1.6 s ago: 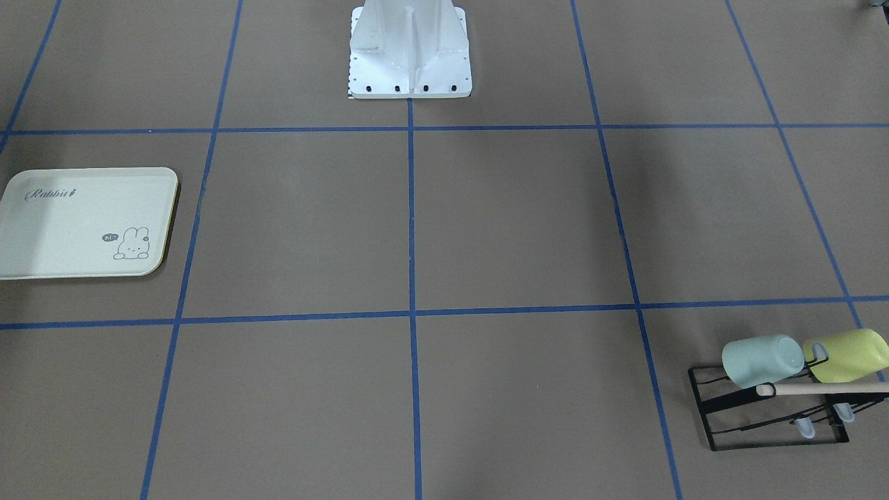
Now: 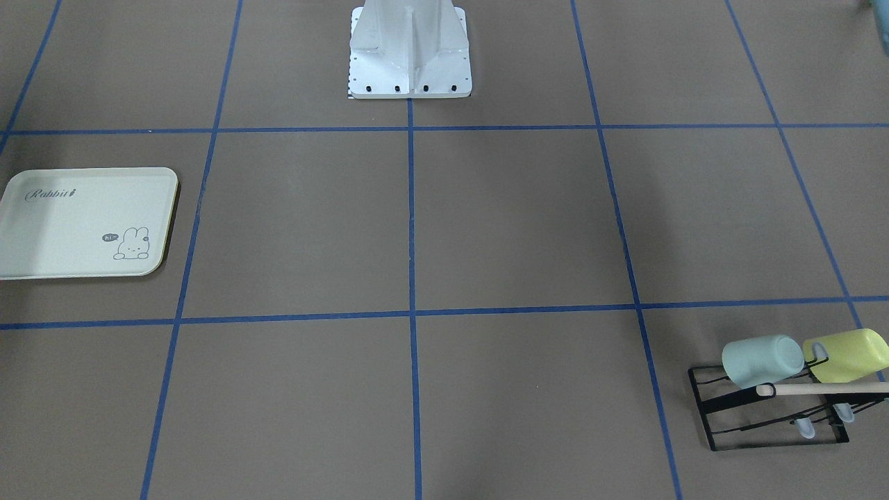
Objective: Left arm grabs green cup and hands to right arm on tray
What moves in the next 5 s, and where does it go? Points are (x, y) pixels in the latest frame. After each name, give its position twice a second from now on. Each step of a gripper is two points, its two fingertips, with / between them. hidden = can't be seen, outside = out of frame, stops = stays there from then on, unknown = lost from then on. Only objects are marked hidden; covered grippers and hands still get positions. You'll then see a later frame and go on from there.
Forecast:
robot's left gripper: outside (887, 247)/(817, 248) (847, 274)/(785, 281) (847, 308)/(798, 319) (809, 319)/(768, 333) (802, 322)/(762, 337) (804, 328)/(765, 344) (784, 328)/(747, 344) (783, 331)/(745, 348) (782, 338)/(744, 355) (801, 343)/(761, 359)

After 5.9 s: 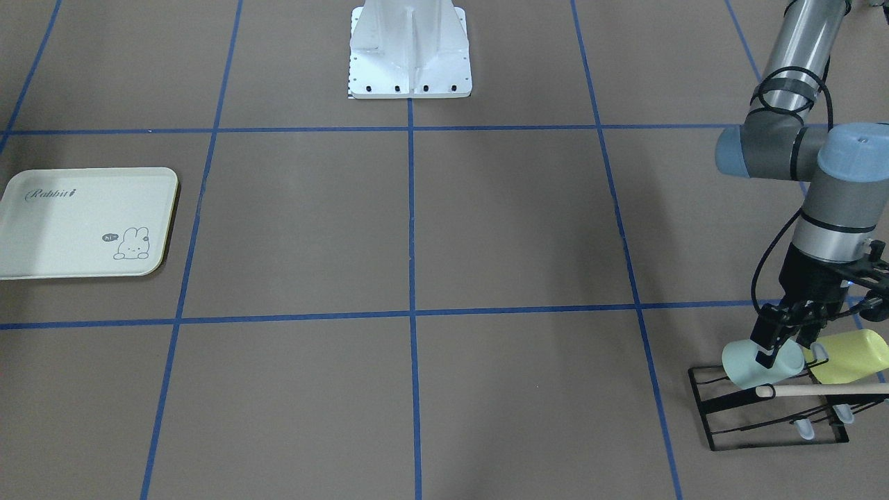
pale green cup: (763, 360) (763, 360) (763, 360) (762, 359) (775, 348) (798, 330) (795, 321) (732, 327) (620, 315) (537, 300) (475, 257)
robot's left gripper: (803, 346)/(764, 363) (800, 347)/(762, 363) (797, 349)/(762, 364) (792, 351)/(764, 362) (806, 349)/(778, 360) (843, 332)/(810, 343) (847, 299)/(811, 311) (762, 312)/(737, 329) (629, 300)/(612, 318) (565, 282)/(551, 300) (498, 246)/(491, 260)
robot's right gripper: outside outside outside outside outside outside outside outside outside (84, 273)/(45, 285) (248, 215)/(217, 238)

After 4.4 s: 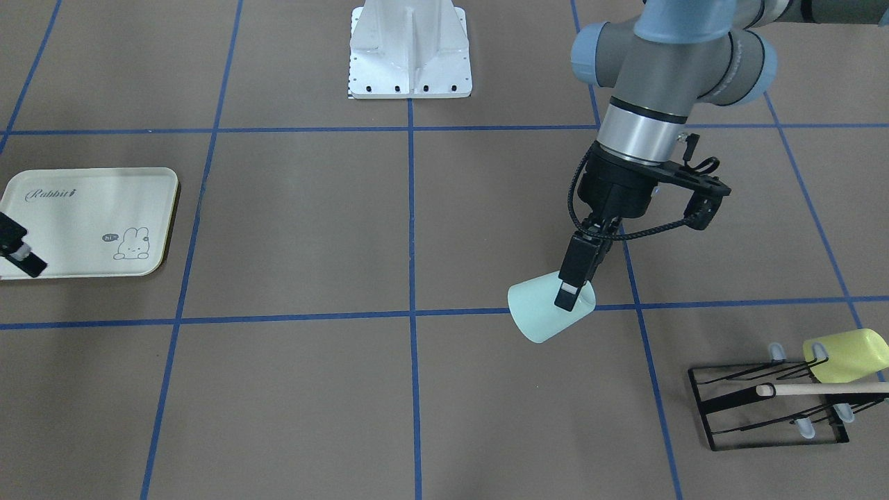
pale green cup: (550, 306) (489, 273) (426, 204) (411, 171) (397, 139) (382, 107) (378, 98) (375, 91) (372, 83) stops
robot's left gripper: (579, 286)/(564, 304) (514, 259)/(507, 274) (455, 194)/(448, 208) (423, 140)/(418, 156) (413, 116)/(413, 134) (406, 105)/(406, 123) (401, 87)/(401, 105) (397, 85)/(397, 102) stops
robot's right gripper: (39, 274)/outside (220, 231)/(189, 250) (300, 169)/(273, 203) (315, 130)/(292, 176) (311, 98)/(294, 153) (324, 83)/(308, 142) (327, 87)/(311, 147) (330, 90)/(314, 149) (343, 86)/(328, 143) (355, 89)/(342, 134) (359, 91)/(349, 129)

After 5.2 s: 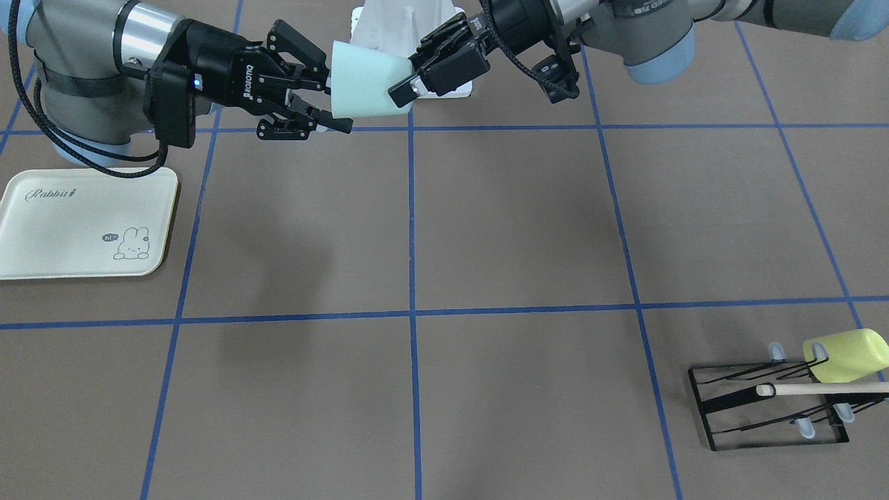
pale green cup: (371, 81) (371, 80) (371, 79) (373, 82) (378, 87) (337, 127) (281, 178) (225, 229) (151, 249) (69, 251) (12, 231)
robot's left gripper: (396, 82)/(395, 99) (396, 81)/(395, 98) (396, 82)/(395, 99) (397, 83)/(396, 100) (403, 78)/(402, 101) (405, 80)/(404, 103) (407, 82)/(406, 105) (414, 91)/(407, 105) (443, 133)/(420, 128) (500, 182)/(465, 177) (555, 207)/(519, 206)
robot's right gripper: (360, 95)/(351, 127) (360, 99)/(353, 123) (359, 104)/(355, 121) (358, 109)/(356, 115) (358, 111)/(357, 114) (355, 114)/(354, 117) (319, 148)/(318, 150) (223, 231)/(222, 233) (104, 288)/(102, 290) (31, 293)/(28, 294) outside

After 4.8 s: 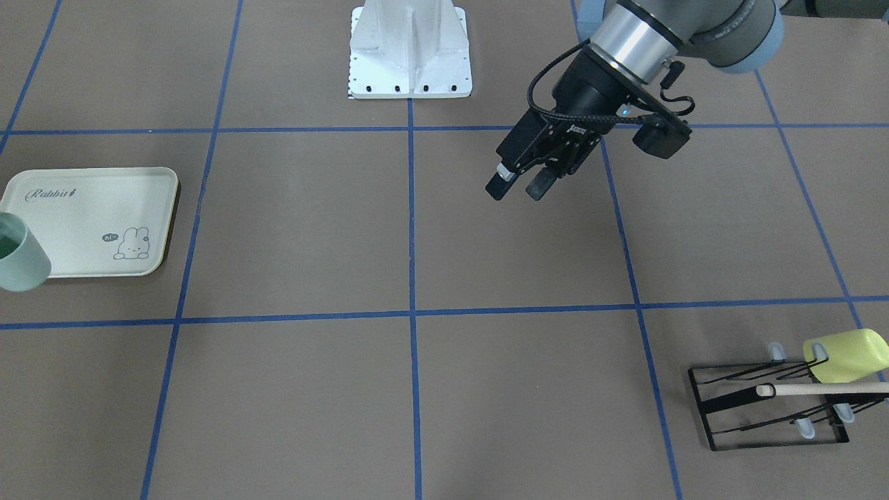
pale green cup: (17, 253) (5, 194) (12, 176) (33, 187) (53, 199) (57, 204) stops
robot's left gripper: (532, 197)/(496, 195) (610, 218)/(574, 219) (703, 218)/(664, 216) (725, 215)/(686, 214) (730, 215)/(691, 215) (731, 216)/(692, 216) (731, 217)/(692, 217) (776, 212)/(730, 212) outside/(842, 188) outside outside
robot's right gripper: outside outside outside (23, 208)/(21, 209) (35, 212)/(33, 213) (34, 214)/(32, 215) (50, 203)/(18, 216) (38, 183)/outside outside outside outside

